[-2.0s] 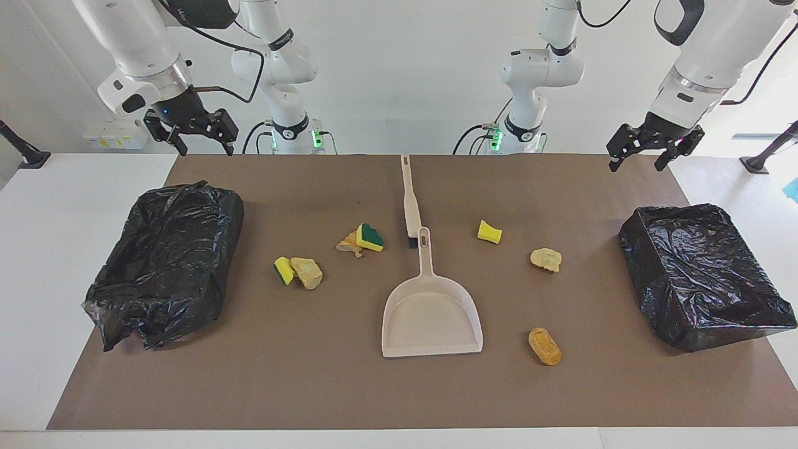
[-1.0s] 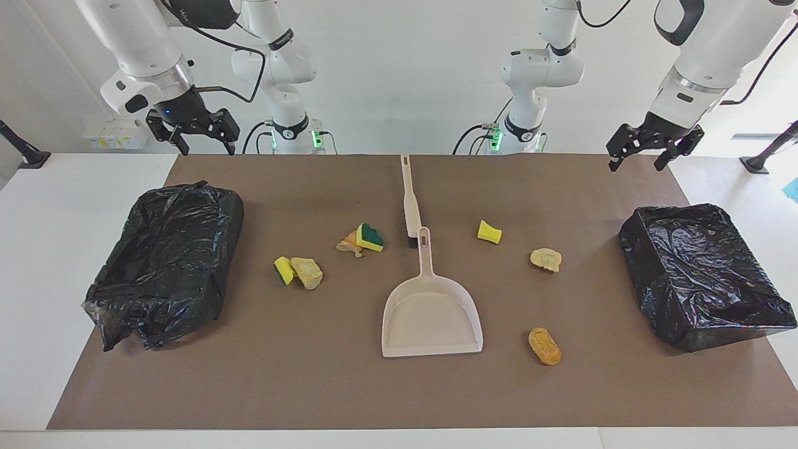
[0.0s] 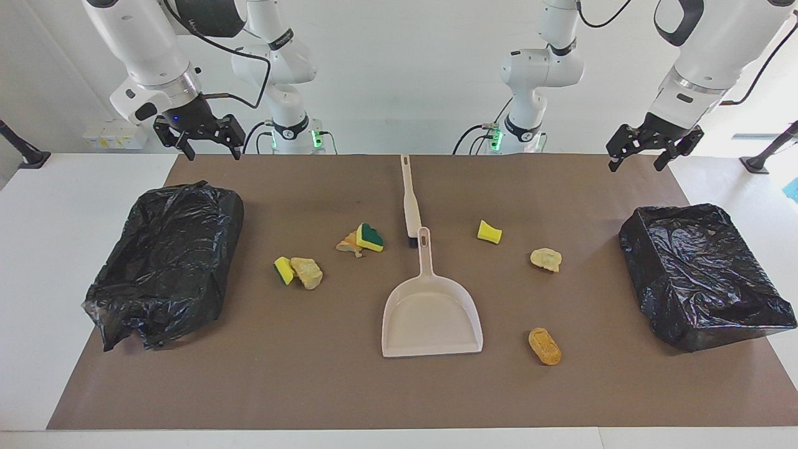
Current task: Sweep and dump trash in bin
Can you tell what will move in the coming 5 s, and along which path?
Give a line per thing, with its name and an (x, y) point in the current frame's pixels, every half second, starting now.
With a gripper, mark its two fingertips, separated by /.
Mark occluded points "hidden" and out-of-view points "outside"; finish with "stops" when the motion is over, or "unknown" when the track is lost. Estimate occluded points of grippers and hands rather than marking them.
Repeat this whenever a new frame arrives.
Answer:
robot's left gripper: (615, 168)/(657, 166) (616, 168)/(658, 166) (586, 174)/(627, 175) (516, 181)/(552, 186) (460, 182)/(493, 189) (418, 177)/(448, 183) (400, 180)/(430, 186) (393, 180)/(422, 186) (398, 183)/(413, 186) (399, 183)/(414, 186) (404, 184)/(412, 185)
robot's right gripper: (194, 157)/(236, 157) (197, 159)/(238, 158) (244, 203)/(285, 204) (334, 261)/(373, 261) (393, 264)/(429, 263) (402, 264)/(438, 261) (411, 255)/(439, 251) (412, 256)/(421, 255) (408, 258)/(411, 257) (403, 257)/(406, 256) (391, 260)/(411, 252)

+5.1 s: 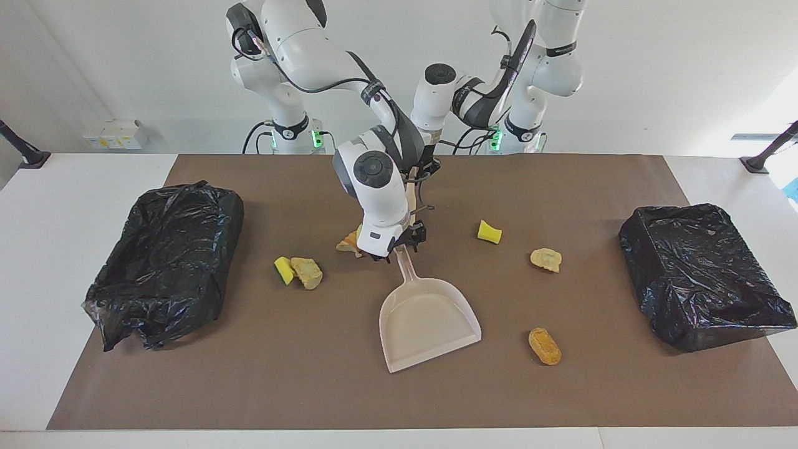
beige dustpan: (425, 316) (425, 316) (429, 314) (422, 290) (426, 253) (429, 236) stops
beige hand brush: (410, 203) (422, 201) (440, 201) (503, 214) (563, 247) (585, 285) (578, 324) (563, 327) (521, 267) (551, 236) (571, 233)
orange-brown bread roll: (545, 345) (545, 345) (545, 345) (545, 345) (545, 345) (545, 345) (545, 345) (537, 338) (494, 275) (482, 255) (481, 254)
robot's left gripper: (404, 184)/(412, 185) (414, 180)/(422, 181) (448, 174)/(457, 175) (491, 182)/(500, 182) (559, 206)/(569, 206) (586, 263)/(597, 266) (592, 297)/(604, 302) (574, 286)/(584, 292) (535, 238)/(542, 245) (560, 202)/(569, 207) (577, 205)/(587, 207)
robot's right gripper: (389, 261)/(413, 250) (393, 261)/(410, 253) (389, 264)/(400, 258) (363, 259)/(370, 249) (361, 244)/(364, 233) (371, 225)/(372, 214) stops

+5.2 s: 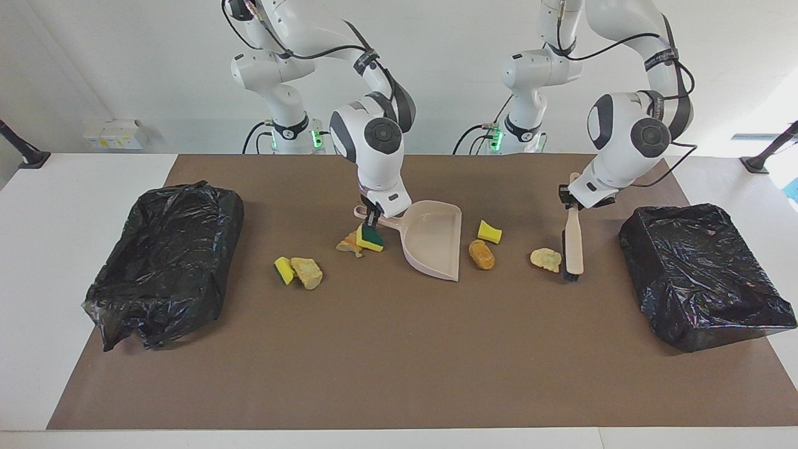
beige dustpan: (426, 237) (426, 237) (426, 237) (426, 237) (414, 242) (369, 242) (265, 228) (171, 214) (143, 211) (124, 214) (115, 213)
beige hand brush: (574, 234) (527, 234) (492, 231) (465, 226) (495, 230) (507, 229) (475, 212) (444, 195) (434, 185) stops
yellow sponge piece: (489, 232) (486, 230) (473, 223) (431, 218) (422, 224) (381, 222) (283, 209) (194, 197) (166, 196) (147, 202) (138, 201)
pale bread piece: (546, 259) (506, 252) (467, 245) (434, 241) (425, 249) (379, 247) (273, 234) (178, 221) (161, 219) (175, 231) (206, 244)
orange-brown bread roll: (481, 254) (477, 254) (457, 253) (424, 254) (409, 261) (358, 261) (247, 246) (147, 232) (131, 230) (145, 243) (171, 257)
robot's left gripper: (569, 207)/(578, 208) (515, 210)/(524, 211) (460, 200)/(468, 202) (450, 200)/(459, 201) (484, 205)/(493, 205) (494, 203)/(503, 202) (483, 197)/(492, 197) (432, 172)/(441, 171) (423, 162)/(431, 161) stops
robot's right gripper: (372, 225)/(375, 215) (372, 225)/(375, 215) (372, 225)/(375, 215) (372, 225)/(375, 215) (369, 227)/(372, 217) (307, 223)/(312, 212) (187, 207)/(195, 196) (94, 186)/(104, 175) (49, 186)/(57, 175) (41, 190)/(47, 178) (30, 186)/(36, 174)

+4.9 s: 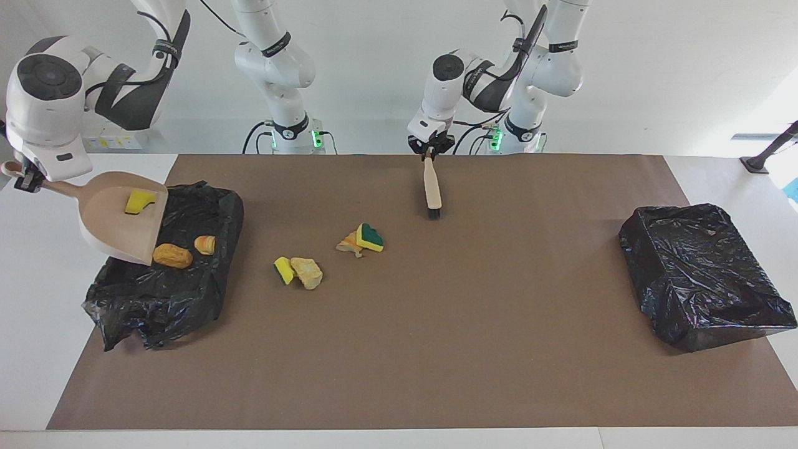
beige dustpan: (117, 213) (109, 213) (115, 221) (124, 218) (217, 224) (320, 252) (371, 277) (438, 302) (452, 310) stops
yellow sponge piece: (140, 201) (133, 203) (152, 218) (171, 235) (171, 226) stops
robot's left gripper: (421, 161)/(429, 161) (415, 159)/(430, 159) (425, 192)/(453, 187) (479, 235)/(509, 230) (534, 244)/(572, 247) (583, 227)/(622, 226) (593, 197)/(634, 195) (589, 182)/(631, 182) (586, 172)/(629, 173) (591, 173)/(633, 175) (583, 174)/(626, 177)
robot's right gripper: (33, 187)/(40, 175) (29, 177)/(37, 165) (49, 179)/(56, 167) (64, 149)/(75, 139) (170, 156)/(185, 151) (306, 184)/(320, 183) (402, 226)/(414, 227) (450, 247)/(462, 247) (447, 251)/(459, 251) (423, 242)/(456, 240) (391, 197)/(426, 196)

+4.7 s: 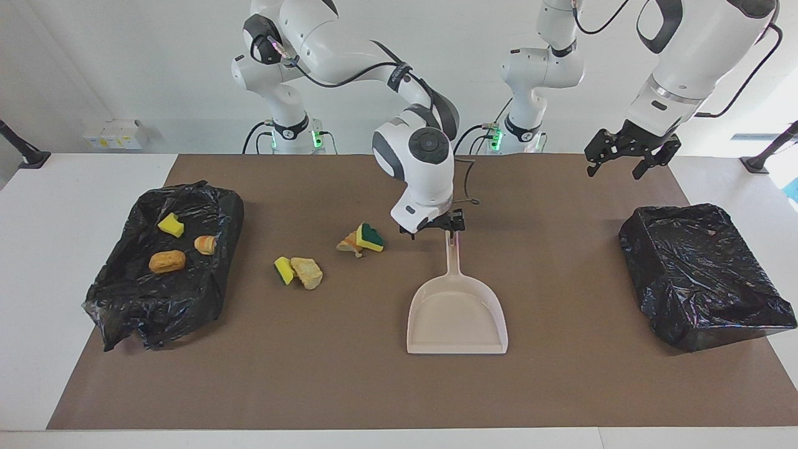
beige dustpan: (456, 311) (456, 311) (456, 311) (456, 311) (456, 311) (455, 311) (465, 316) (475, 314) (497, 292) (491, 259) (466, 242)
beige hand brush: (426, 178) (426, 178) (426, 178) (426, 178) (426, 178) (425, 178) (401, 172) (347, 189) (286, 240) (268, 264) (297, 237)
small yellow sponge piece with green edge: (283, 269) (283, 269) (283, 269) (283, 269) (283, 269) (283, 269) (283, 269) (283, 269) (283, 269) (283, 269) (310, 244)
pale bread chunk: (307, 272) (307, 272) (307, 272) (307, 272) (307, 272) (307, 272) (307, 272) (307, 272) (307, 272) (307, 272) (321, 258)
robot's left gripper: (592, 173)/(634, 175) (563, 191)/(606, 196) (490, 241)/(529, 249) (444, 245)/(479, 251) (438, 246)/(469, 250) (443, 250)/(462, 251) (454, 253)/(466, 254) (483, 248)/(495, 251) (533, 239)/(544, 245) (550, 223)/(557, 233) (519, 219)/(522, 230)
robot's right gripper: (402, 230)/(437, 228) (392, 163)/(428, 161) (408, 137)/(439, 135) (413, 141)/(442, 142) (420, 150)/(441, 151) (426, 151)/(434, 152) (406, 143)/(414, 144) (339, 149)/(348, 148) (256, 209)/(266, 207) (253, 229)/(263, 228) (290, 196)/(299, 194)

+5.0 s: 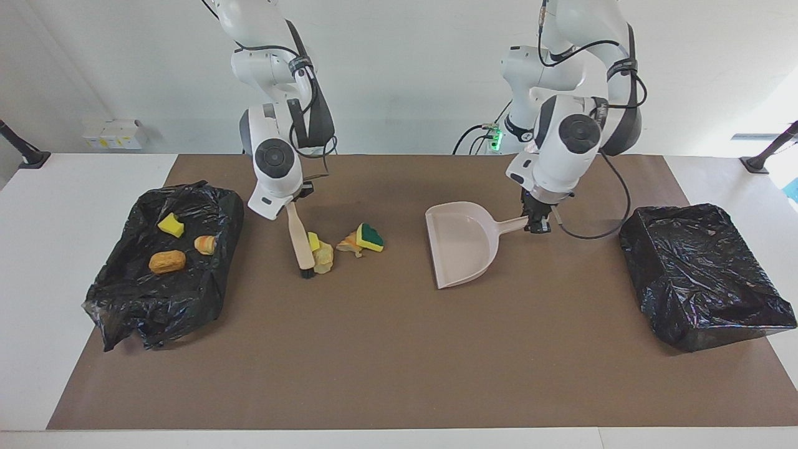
beige dustpan: (465, 241) (448, 235) (434, 231) (428, 230) (426, 232) (425, 232) (425, 227) (424, 221) stops
beige hand brush: (298, 236) (332, 222) (364, 214) (390, 210) (399, 203) (382, 193) (375, 191) (376, 193) (378, 194) (395, 195) (391, 188)
small yellow sponge piece with green edge: (312, 243) (346, 227) (379, 219) (407, 221) (414, 223) (384, 214) (375, 210) (381, 210) (387, 211) (386, 212) (382, 217)
pale bread chunk: (322, 257) (357, 241) (387, 234) (407, 236) (409, 236) (408, 235) (407, 230) (405, 223) stops
orange crust piece: (350, 244) (377, 239) (404, 240) (421, 242) (420, 242) (419, 242) (418, 237) (417, 229) (415, 221) stops
green-topped yellow sponge piece: (369, 237) (390, 244) (407, 250) (419, 251) (421, 250) (420, 251) (420, 246) (419, 238) (418, 230) stops
robot's left gripper: (517, 219)/(520, 229) (502, 213)/(505, 223) (487, 211)/(490, 220) (484, 211)/(487, 220) (480, 215)/(483, 224) (480, 217)/(483, 226) (488, 218)/(490, 227) (487, 207)/(490, 216) (476, 198)/(478, 207) stops
robot's right gripper: (292, 195)/(301, 193) (326, 180)/(334, 178) (348, 184)/(356, 182) (387, 176)/(395, 174) (391, 166)/(400, 164) (366, 153)/(375, 151) (352, 155)/(361, 154) (354, 161)/(363, 160) (383, 162)/(390, 161) (403, 160)/(411, 159) (380, 152)/(389, 151)

